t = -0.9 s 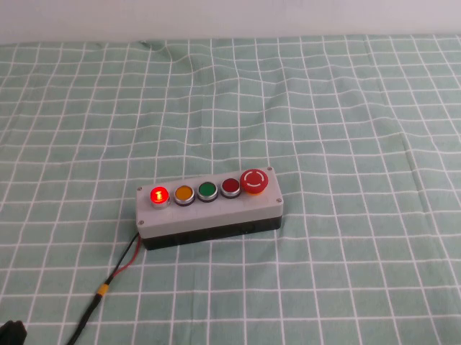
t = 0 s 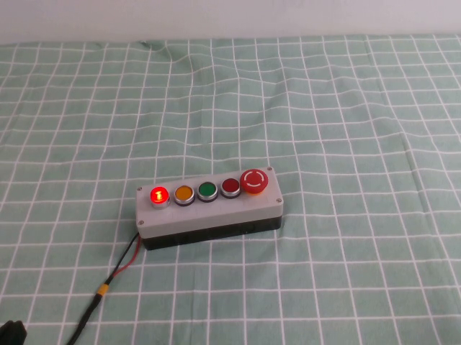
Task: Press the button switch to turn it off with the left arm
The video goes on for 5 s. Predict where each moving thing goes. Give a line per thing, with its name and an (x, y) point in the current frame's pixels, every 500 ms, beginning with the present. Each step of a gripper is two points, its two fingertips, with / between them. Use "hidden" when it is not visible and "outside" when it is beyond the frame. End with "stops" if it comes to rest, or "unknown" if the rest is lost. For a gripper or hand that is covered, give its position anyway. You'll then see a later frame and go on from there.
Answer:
robot's left gripper: (16, 330)/(16, 330) outside outside outside outside outside (39, 112)/(39, 112) (149, 177)/(149, 177) (160, 185)/(160, 185) (157, 189)/(157, 189) (160, 187)/(160, 187)

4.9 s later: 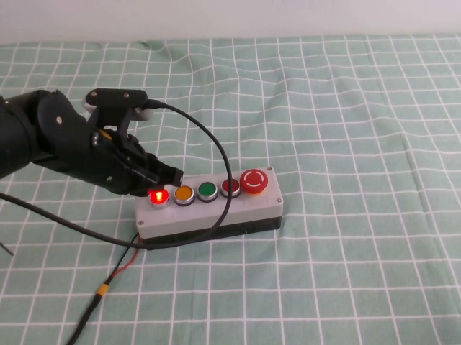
robot's left gripper: (160, 187)/(160, 187) (142, 149)/(142, 149) (38, 101)/(38, 101) outside outside outside outside outside (2, 328)/(2, 328) stops

